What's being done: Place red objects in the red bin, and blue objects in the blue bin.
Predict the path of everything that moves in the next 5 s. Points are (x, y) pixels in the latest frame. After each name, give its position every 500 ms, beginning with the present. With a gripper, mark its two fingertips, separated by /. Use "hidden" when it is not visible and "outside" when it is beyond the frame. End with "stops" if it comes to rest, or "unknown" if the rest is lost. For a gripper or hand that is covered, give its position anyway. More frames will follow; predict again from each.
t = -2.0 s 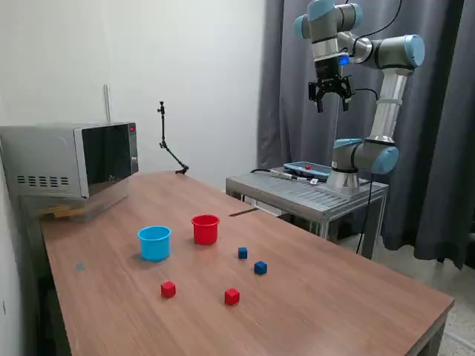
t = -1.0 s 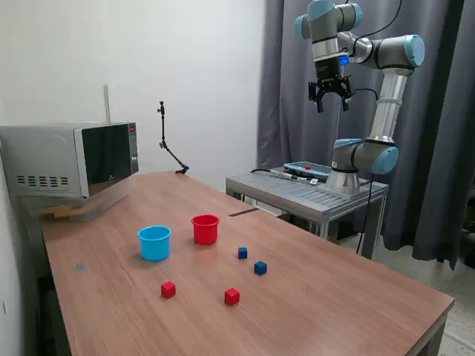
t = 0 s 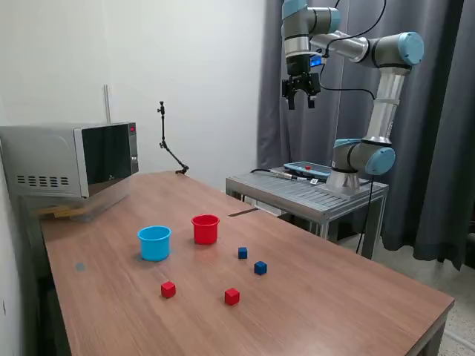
gripper: (292, 110)/(311, 108) (262, 114)/(279, 113) (246, 124)/(263, 121) (241, 150)/(259, 149) (239, 180)/(260, 181) (241, 204)/(264, 206) (238, 221)/(263, 225) (248, 239)/(272, 246) (258, 245)/(285, 253) (257, 249)/(283, 258) (257, 249)/(282, 261)

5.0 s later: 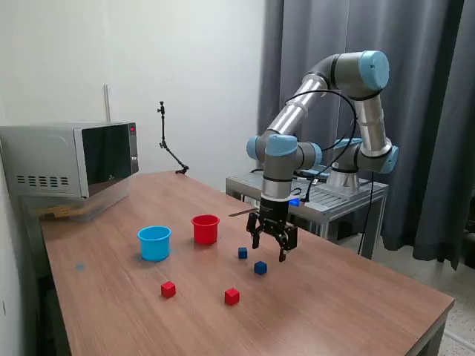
blue cube: (260, 268) (260, 268) (260, 268) (260, 268) (259, 268) (258, 264) (247, 254) (235, 239) (220, 222) (198, 206) (184, 200)
gripper: (257, 249)/(282, 261) (255, 255)/(279, 268) (250, 260)/(272, 273) (249, 261)/(271, 274) (259, 273)/(259, 273) (257, 268)/(257, 268) (248, 258)/(248, 258) (236, 244)/(236, 244) (221, 227)/(221, 227) (197, 210)/(197, 210) (183, 205)/(183, 205)

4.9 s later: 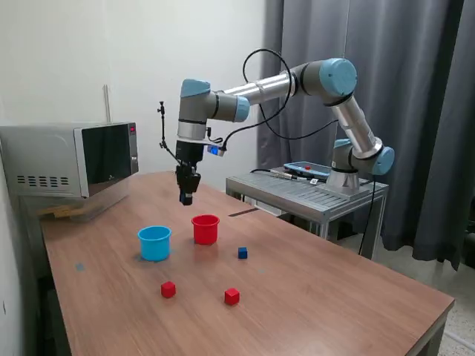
blue cube: (186, 199) (176, 205) (167, 212) (162, 220) (161, 225) (161, 227) hidden hidden hidden hidden hidden
gripper: (185, 204)/(185, 204) (173, 210)/(173, 210) (159, 215)/(159, 215) (160, 224)/(160, 224) (159, 230)/(159, 230) (159, 231)/(159, 231) (158, 224)/(158, 230) (158, 219)/(158, 229) (163, 209)/(164, 218) (168, 199)/(170, 207) (187, 191)/(191, 199)

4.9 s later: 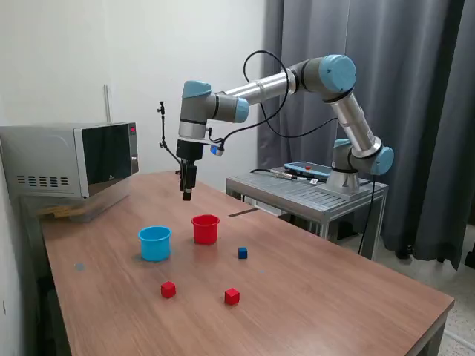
gripper: (183, 192)/(186, 200) (204, 188)/(211, 196) (220, 189)/(229, 197) (230, 191)/(241, 199) (246, 202)/(258, 210) (248, 210)/(258, 217) (248, 216)/(257, 225) (245, 221)/(251, 232) (242, 230)/(248, 242) (242, 237)/(250, 250) (242, 243)/(250, 255)

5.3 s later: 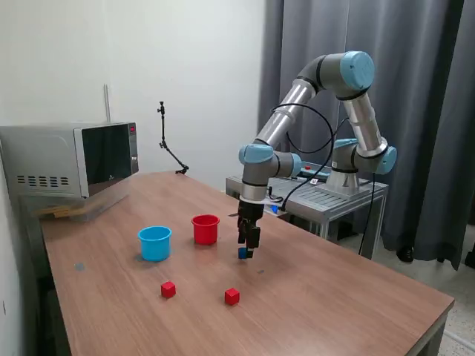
blue cube: (243, 253) (242, 251) (241, 248) (238, 242) (235, 236) (227, 229) (215, 219) (207, 213) (196, 209) (183, 209) (170, 213)
gripper: (242, 244)/(248, 258) (244, 255)/(244, 255) (241, 248)/(241, 248) (239, 241)/(239, 241) (234, 236)/(234, 236) (228, 230)/(228, 230) (214, 217)/(214, 217) (207, 211)/(207, 211) (196, 208)/(196, 208) (182, 210)/(182, 210) (170, 213)/(170, 213)

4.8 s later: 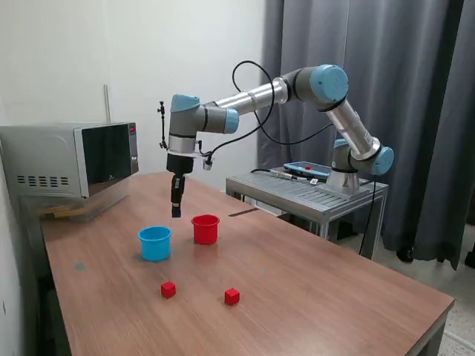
blue cube: (176, 212) (163, 214) (158, 217) (157, 222) (158, 226) hidden hidden hidden hidden hidden hidden
gripper: (176, 212)/(176, 212) (163, 214)/(163, 214) (157, 217)/(157, 217) (157, 223)/(157, 223) (158, 225)/(158, 225) (161, 216)/(156, 226) (161, 211)/(157, 221) (167, 204)/(164, 214) (173, 201)/(173, 211) (177, 203)/(181, 214) (179, 205)/(188, 215)

